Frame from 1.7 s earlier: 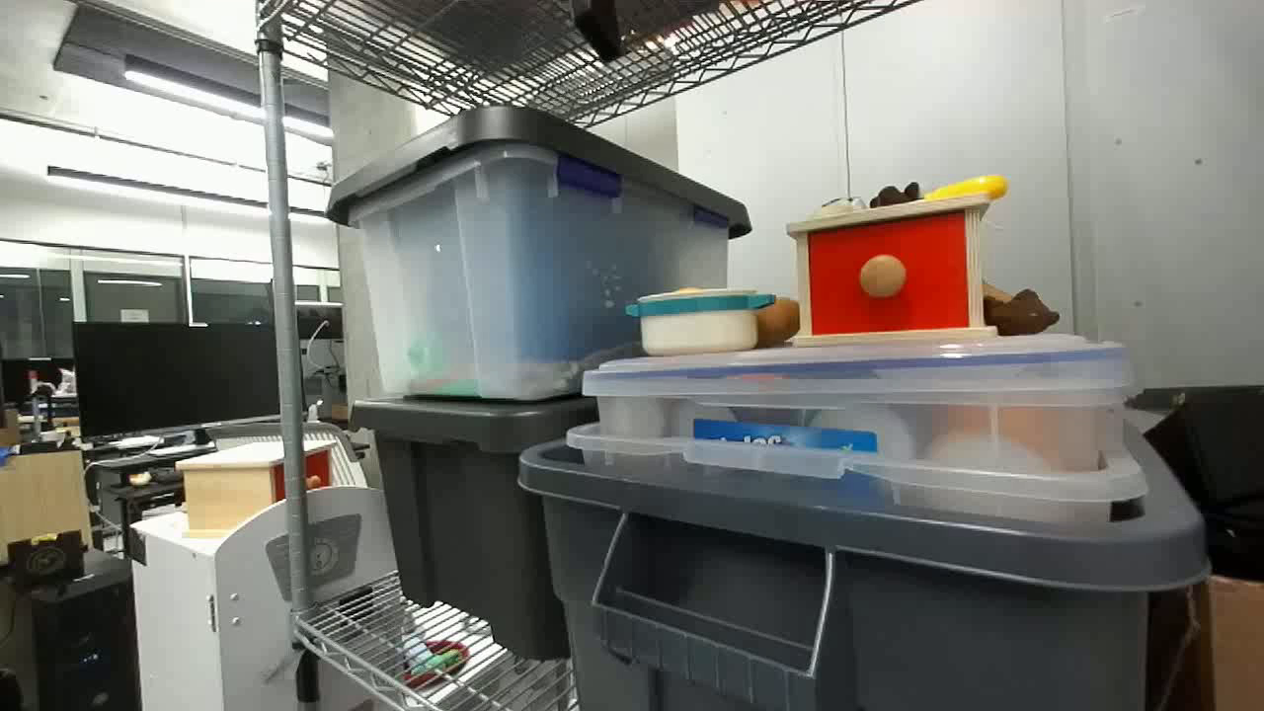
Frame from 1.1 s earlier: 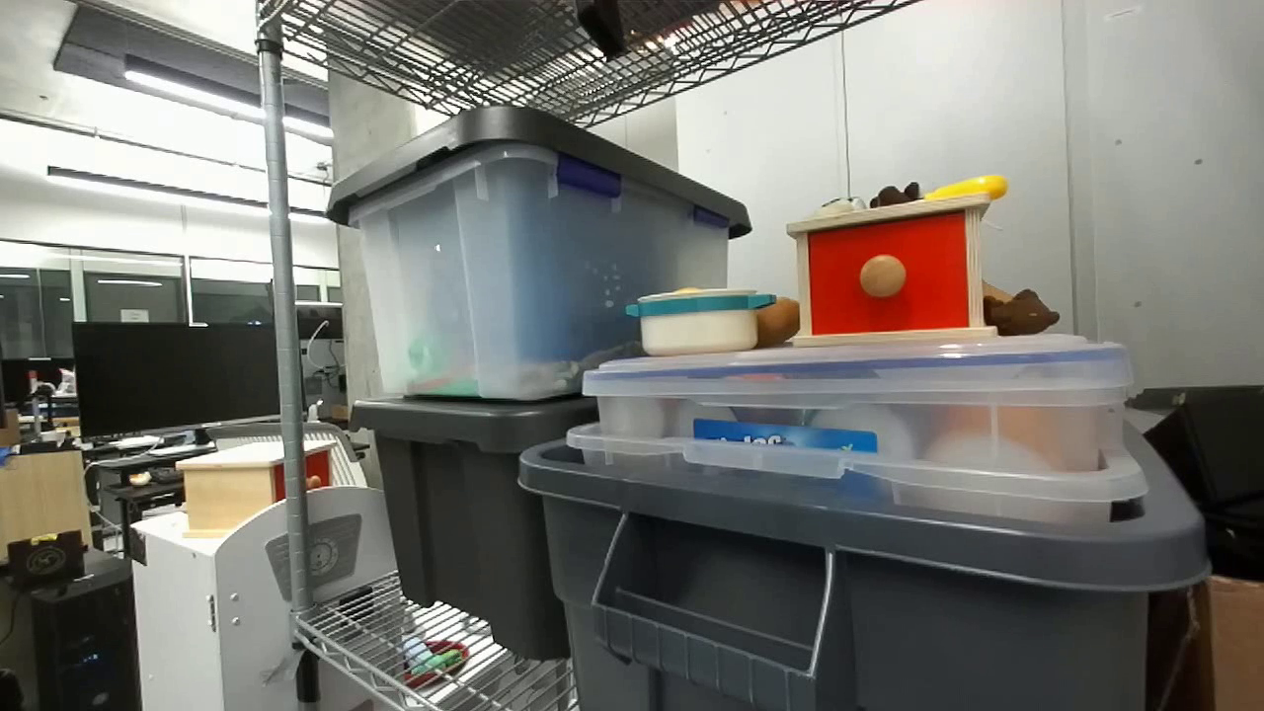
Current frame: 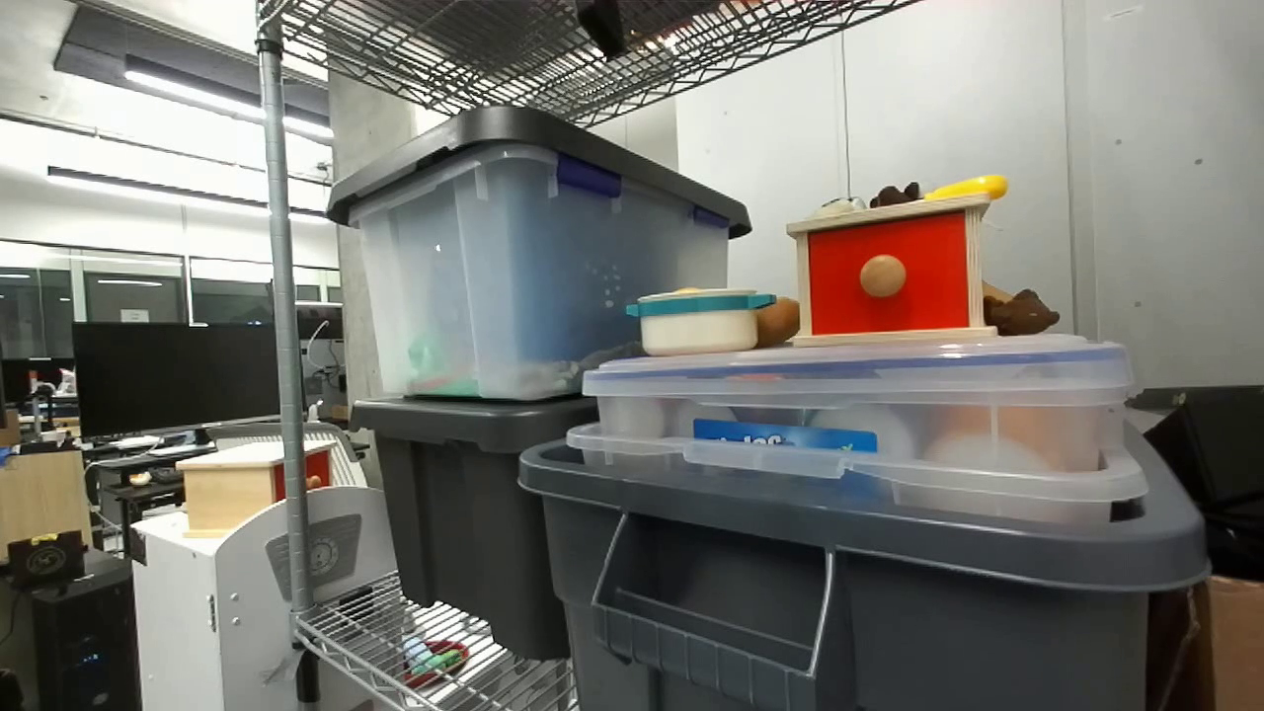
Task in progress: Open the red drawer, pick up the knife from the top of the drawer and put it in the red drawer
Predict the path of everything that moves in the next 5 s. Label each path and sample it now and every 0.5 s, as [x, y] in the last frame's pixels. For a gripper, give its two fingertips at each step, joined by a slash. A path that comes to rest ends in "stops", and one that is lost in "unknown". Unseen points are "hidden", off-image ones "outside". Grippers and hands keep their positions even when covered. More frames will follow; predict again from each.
gripper: outside/[617, 27] outside/[617, 27] outside/[599, 65] [823, 2]/[577, 135] [816, 102]/[597, 199] [904, 152]/[694, 233] [898, 217]/[703, 273] [884, 226]/[690, 276] [911, 258]/[723, 316] [924, 288]/[757, 330] [905, 238]/[764, 279]

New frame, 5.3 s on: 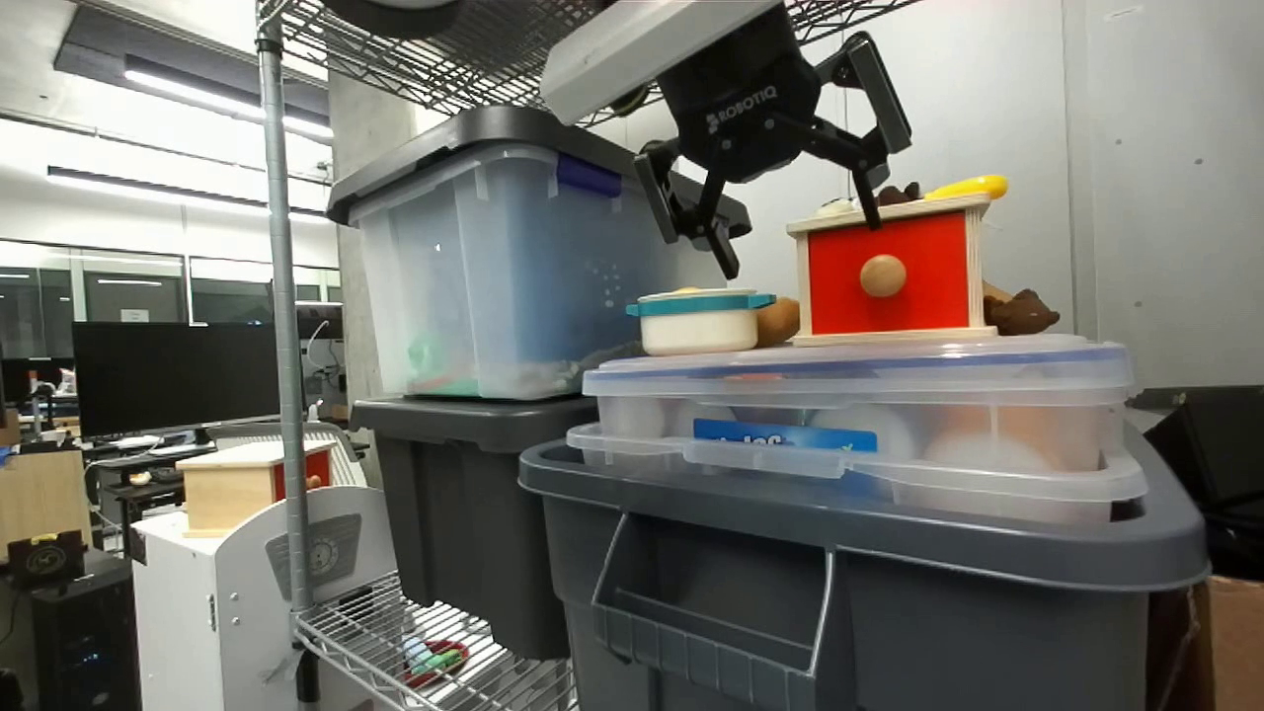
gripper: [868, 228]/[739, 274] [866, 237]/[736, 282] [993, 281]/[826, 331] [963, 273]/[805, 325] [921, 274]/[768, 336] [811, 292]/[673, 353] [678, 306]/[559, 367] [602, 338]/[495, 382] [552, 371]/[460, 382] stops

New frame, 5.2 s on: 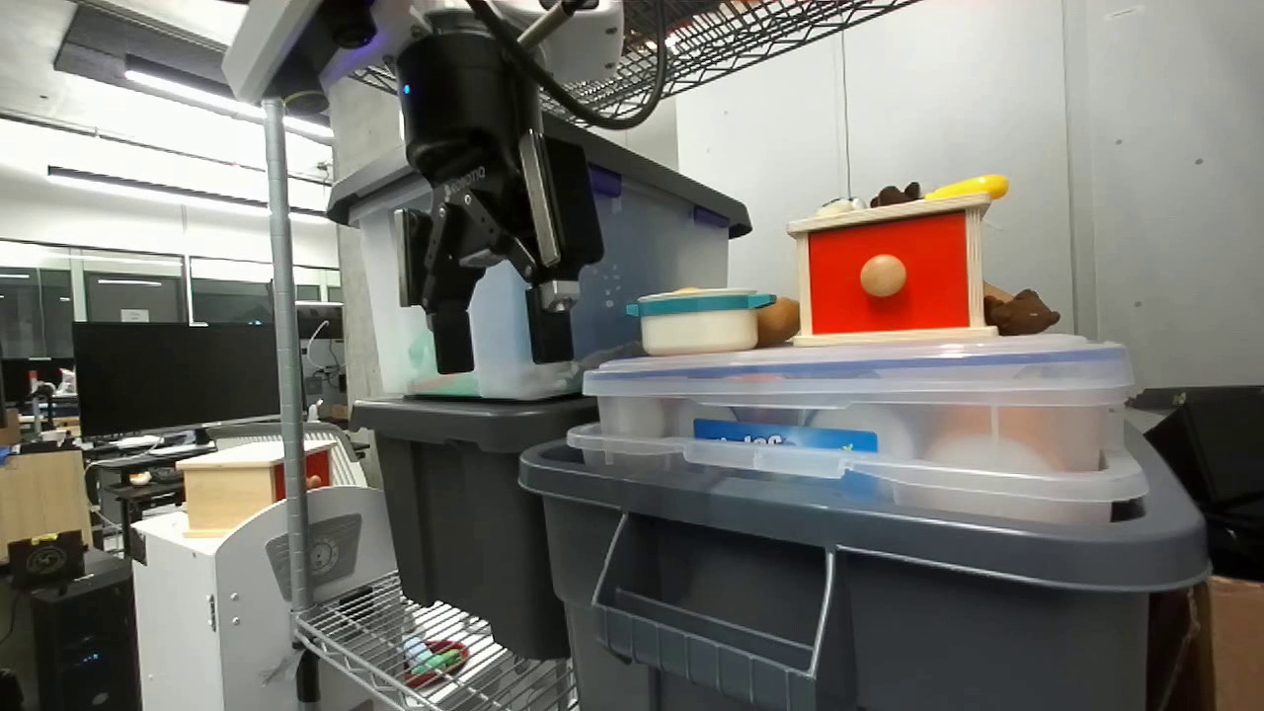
gripper: [552, 364]/[460, 375] [553, 366]/[460, 377] [606, 337]/[508, 353] [722, 270]/[601, 302] [806, 261]/[667, 295] [903, 259]/[753, 293] [957, 240]/[808, 278] [963, 246]/[824, 282] [951, 262]/[818, 293] [962, 284]/[831, 312] [965, 277]/[837, 305]

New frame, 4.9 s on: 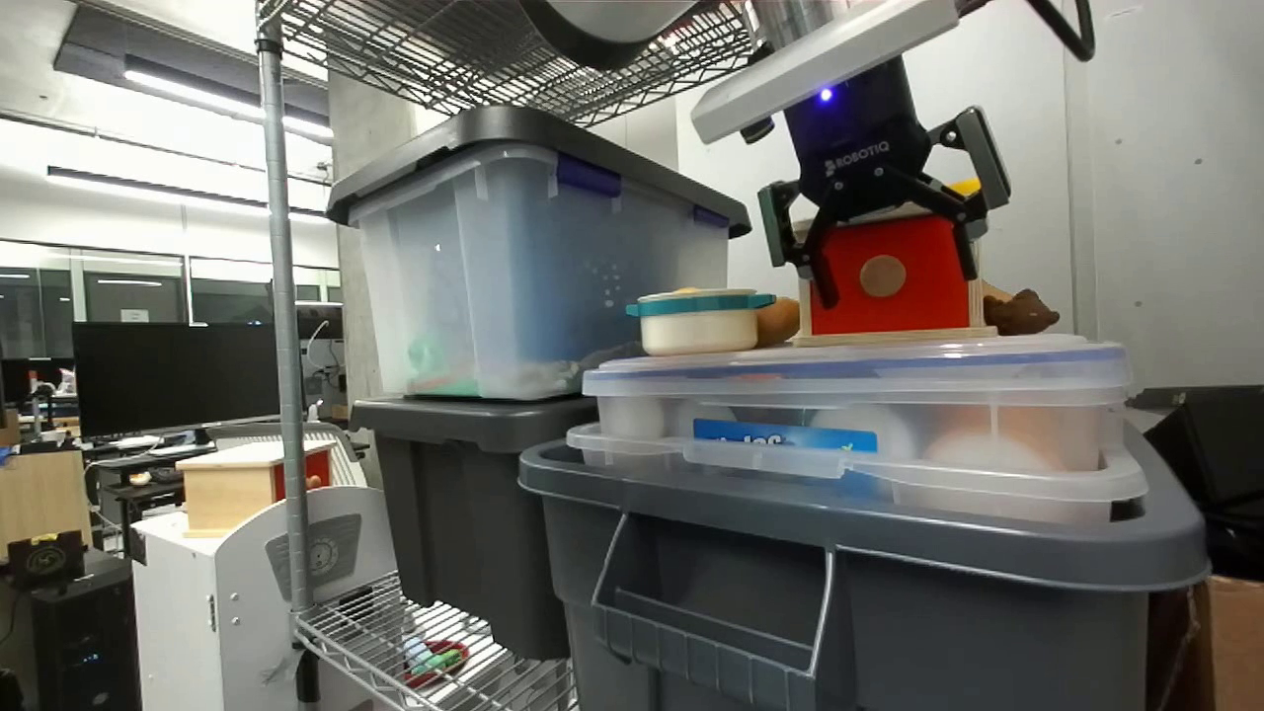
gripper: [965, 278]/[837, 306] [954, 265]/[832, 294] [936, 274]/[837, 296] [902, 299]/[872, 305] [890, 307]/[882, 309] [927, 282]/[852, 298] [952, 261]/[833, 285] [958, 292]/[840, 312] [967, 293]/[847, 313] [953, 287]/[848, 307] [916, 296]/[872, 304]

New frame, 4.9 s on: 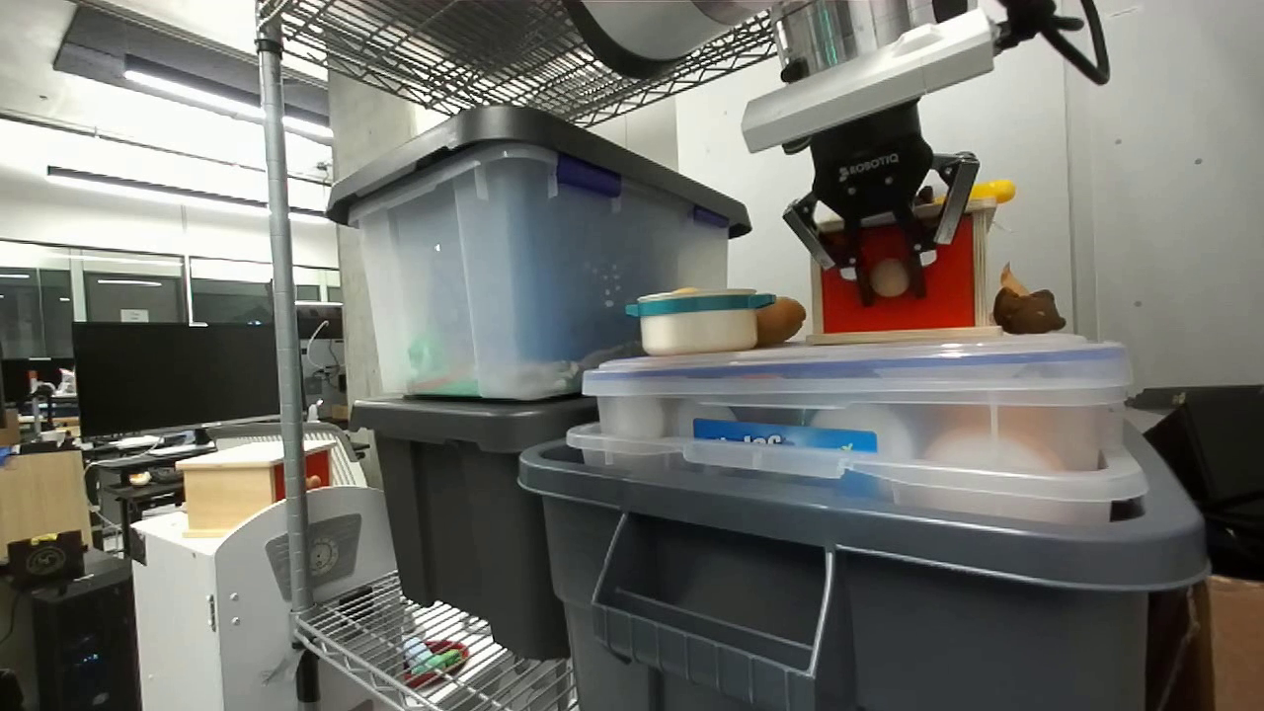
red drawer with wooden knob: [897, 275] [897, 275] [895, 275] [886, 275] [876, 275] [871, 275] [866, 275] stops
small wooden cabinet: [901, 273] [901, 273] [899, 273] [891, 273] [882, 273] [878, 273] [874, 273] stops
yellow toy knife: [964, 196] [964, 196] [960, 196] [952, 196] [943, 195] [938, 195] [933, 194] stops
small white and dark brown toy: [883, 203] [883, 203] [881, 203] [873, 203] [864, 203] [859, 203] [854, 203] stops
gripper: [918, 296]/[871, 304] [916, 296]/[872, 304] [915, 294]/[870, 302] [907, 293]/[862, 301] [890, 295]/[845, 302] [880, 296]/[834, 302] stops

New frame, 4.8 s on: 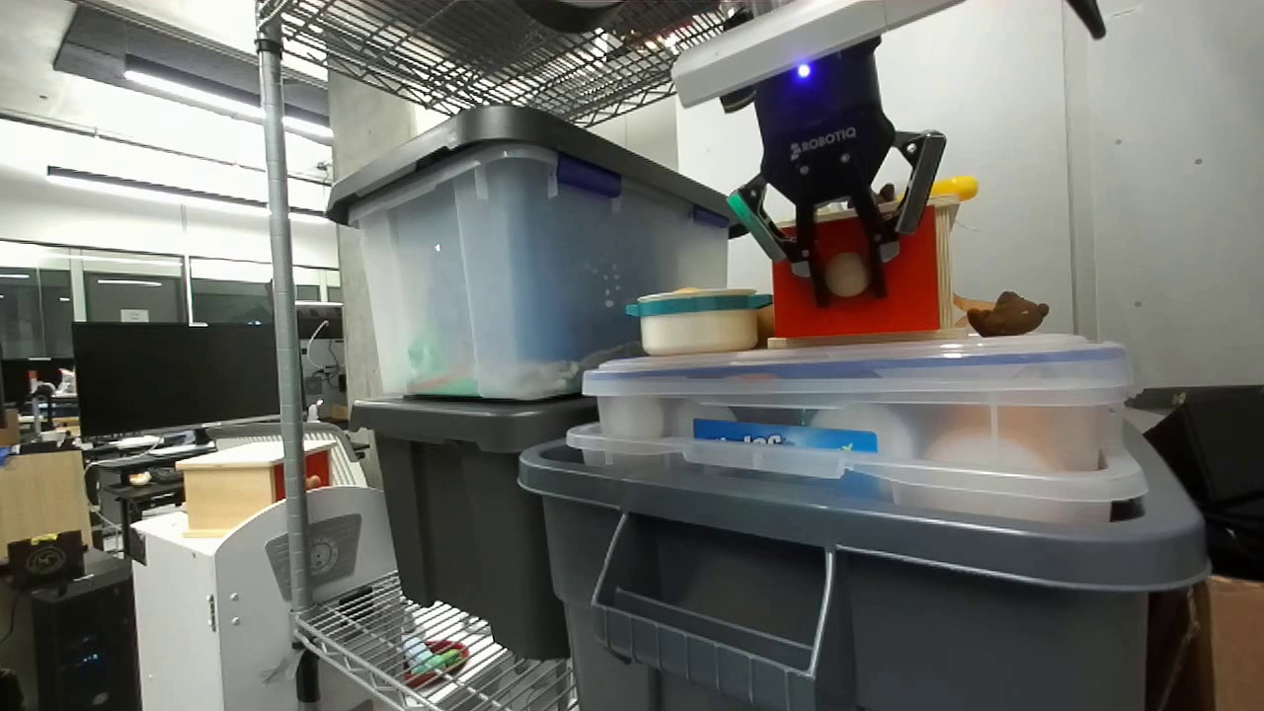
gripper: [877, 296]/[828, 305] [878, 294]/[824, 304] [915, 267]/[794, 292] [932, 226]/[798, 260] [944, 158]/[809, 206] [922, 127]/[798, 176] [931, 162]/[810, 206] [958, 164]/[836, 208] [969, 156]/[848, 201] [980, 155]/[860, 201] [969, 173]/[877, 207]

